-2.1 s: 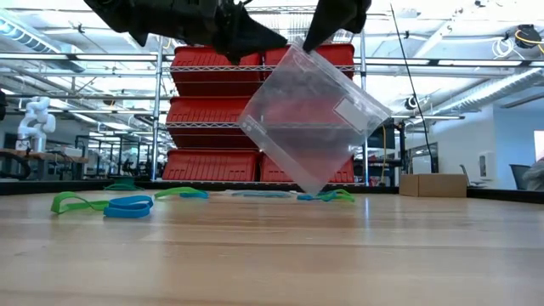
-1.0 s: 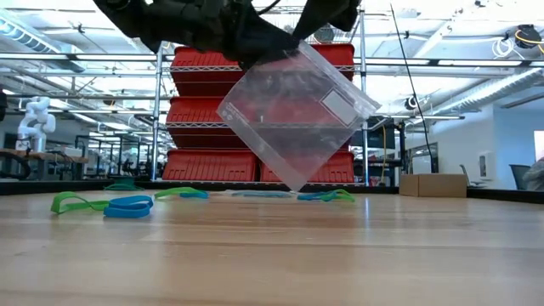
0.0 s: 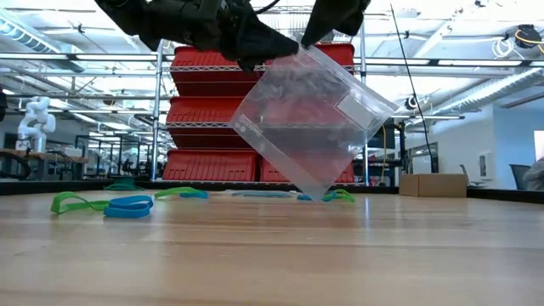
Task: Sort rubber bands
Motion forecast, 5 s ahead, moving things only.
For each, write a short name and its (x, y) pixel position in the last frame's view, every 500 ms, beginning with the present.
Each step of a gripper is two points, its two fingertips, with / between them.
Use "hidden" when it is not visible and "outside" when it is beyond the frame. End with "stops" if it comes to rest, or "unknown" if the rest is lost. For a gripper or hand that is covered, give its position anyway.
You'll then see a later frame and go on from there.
clear zip bag with white label: (312, 119) (306, 112) (301, 102) (291, 79) (287, 70) (287, 68) (285, 77) (277, 98) (274, 108) (263, 103) (261, 106)
robot's left gripper: (297, 50)/(297, 48) (299, 45)/(299, 45) (295, 30)/(295, 30) (285, 8)/(285, 8) (277, 1)/(277, 1) (277, 1)/(277, 1) (274, 13)/(274, 13) (270, 35)/(270, 35) (271, 42)/(271, 42) (272, 40)/(272, 40) (270, 48)/(270, 48)
robot's right gripper: (305, 44)/(305, 44) (308, 46)/(308, 46) (326, 54)/(326, 54) (345, 54)/(345, 54) (357, 55)/(357, 55) (358, 51)/(358, 62) (367, 38)/(366, 50) (336, 60)/(336, 60) (304, 51)/(304, 51) (287, 58)/(287, 58) (286, 48)/(286, 48)

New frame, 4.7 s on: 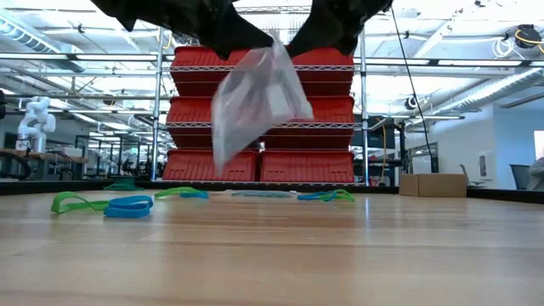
clear zip bag with white label: (256, 100) (264, 111) (268, 115) (267, 113) (264, 112) (266, 114) (259, 113) (258, 112) (261, 107) (266, 99) (266, 95)
robot's left gripper: (271, 44)/(271, 44) (269, 49)/(269, 49) (269, 50)/(269, 50) (269, 50)/(269, 50) (269, 50)/(269, 50) (269, 50)/(269, 50) (269, 50)/(269, 50) (267, 53)/(267, 53) (276, 54)/(276, 54) (276, 51)/(276, 51) (284, 21)/(284, 21)
robot's right gripper: (285, 53)/(285, 53) (290, 49)/(290, 49) (299, 64)/(299, 64) (289, 65)/(289, 65) (290, 72)/(290, 72) (280, 72)/(280, 72) (263, 89)/(263, 89) (259, 96)/(259, 96) (251, 88)/(255, 93) (264, 73)/(269, 87) (262, 65)/(263, 65)

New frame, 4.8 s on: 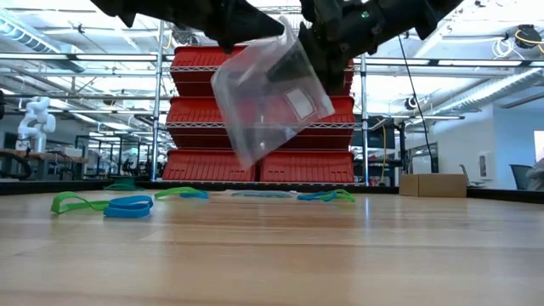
clear zip bag with white label: (269, 94) (262, 97) (255, 100) (261, 108) (267, 114) (257, 113) (245, 109) (233, 105) (217, 109) (217, 109) (222, 104)
green rubber band: (337, 196) (337, 196) (337, 196) (337, 196) (337, 196) (337, 196) (337, 196) (337, 196) (337, 196) (339, 196) (359, 156)
robot's left gripper: (283, 30)/(283, 30) (286, 14)/(286, 14) (286, 30)/(286, 30) (272, 45)/(272, 45) (283, 59)/(283, 59) (277, 53)/(277, 53) (267, 77)/(267, 77) (240, 42)/(240, 42) (215, 40)/(215, 40) (216, 40)/(216, 40) (221, 34)/(221, 34)
robot's right gripper: (267, 76)/(268, 77) (252, 65)/(252, 66) (254, 78)/(261, 91) (267, 72)/(273, 89) (271, 68)/(276, 86) (281, 53)/(287, 78) (323, 52)/(325, 73) (339, 155)/(348, 155) (345, 207)/(352, 197) (344, 206)/(346, 204) (370, 166)/(371, 166)

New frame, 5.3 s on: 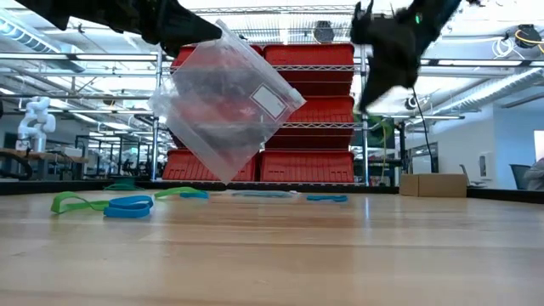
clear zip bag with white label: (225, 101) (231, 98) (235, 93) (235, 92) (236, 92) (236, 90) (234, 88) (236, 91) (235, 89) (224, 73) (206, 61)
green rubber band: (373, 125) (305, 35) (269, 20) (266, 8) (263, 12) (259, 33) (257, 54) (253, 58) (251, 59) (239, 48) (217, 43)
robot's left gripper: (221, 34)/(221, 34) (225, 31)/(225, 31) (226, 25)/(226, 25) (226, 23)/(226, 23) (226, 22)/(226, 22) (226, 19)/(226, 19) (226, 18)/(226, 18) (227, 24)/(227, 24) (228, 27)/(228, 27) (213, 9)/(213, 9) (180, 11)/(180, 11)
robot's right gripper: (359, 112)/(359, 112) (297, 12)/(297, 12) outside outside outside (255, 17)/(255, 17) (252, 33)/(252, 33) (245, 24)/(249, 34) (253, 15)/(257, 31) (303, 30)/(302, 39) (261, 99)/(261, 100)

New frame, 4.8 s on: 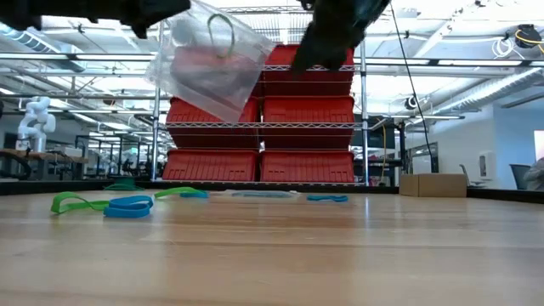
clear zip bag with white label: (209, 59) (201, 63) (193, 67) (185, 71) (185, 71) (187, 72) (194, 72) stops
green rubber band: (221, 37) (212, 53) (203, 69) (195, 86) (194, 87) (194, 87) (199, 87) stops
green rubber band: (177, 193) (177, 193) (177, 193) (177, 193) (174, 163) (182, 112) hidden hidden (226, 24) (222, 23) (217, 20)
blue rubber band: (194, 195) (194, 195) (195, 195) (196, 195) (185, 188) (179, 194) stops
robot's left gripper: (190, 4)/(190, 4) (173, 13)/(173, 13) (173, 17)/(173, 17) (173, 17)/(173, 17) (173, 17)/(173, 17) (173, 19)/(173, 19) (181, 20)/(181, 20) (189, 14)/(189, 14) (189, 11)/(189, 11) stops
robot's right gripper: (292, 71)/(292, 72) (211, 138)/(213, 139) (180, 191)/(192, 187) (184, 193)/(189, 192) (178, 172)/(179, 172) (191, 118)/(191, 118) (221, 3)/(221, 3) (234, 11)/(234, 11) (231, 25)/(231, 25) (230, 30)/(230, 30) (227, 27)/(227, 27)

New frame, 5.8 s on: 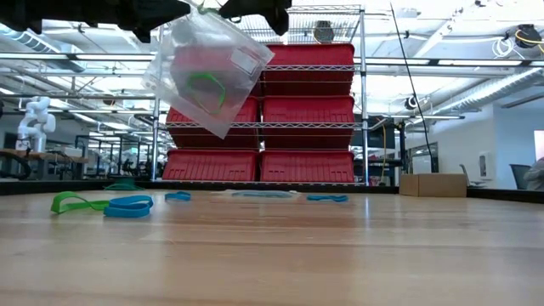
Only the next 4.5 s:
clear zip bag with white label: (207, 69) (187, 69) (203, 71) (202, 77) (197, 74) (190, 69) (185, 69) (183, 71) stops
green rubber band: (207, 93) (186, 92) (204, 94) (208, 102) hidden hidden hidden hidden hidden hidden
green rubber band: (211, 13) (204, 61) (204, 88) (207, 95) hidden hidden hidden hidden hidden hidden
robot's left gripper: (190, 9)/(190, 9) (191, 9)/(191, 9) (193, 12)/(193, 12) (191, 19)/(191, 19) (186, 16)/(186, 16) (179, 15)/(179, 15) (176, 17)/(176, 17) (175, 20)/(175, 20) stops
robot's right gripper: (221, 14)/(221, 14) (216, 48)/(216, 48) (208, 26)/(213, 37) (261, 31)/(261, 32) (211, 68)/(211, 68) (121, 121)/(125, 126) (80, 144)/(86, 152) (84, 193)/(87, 191) (76, 185)/(77, 185) (79, 184)/(80, 181)

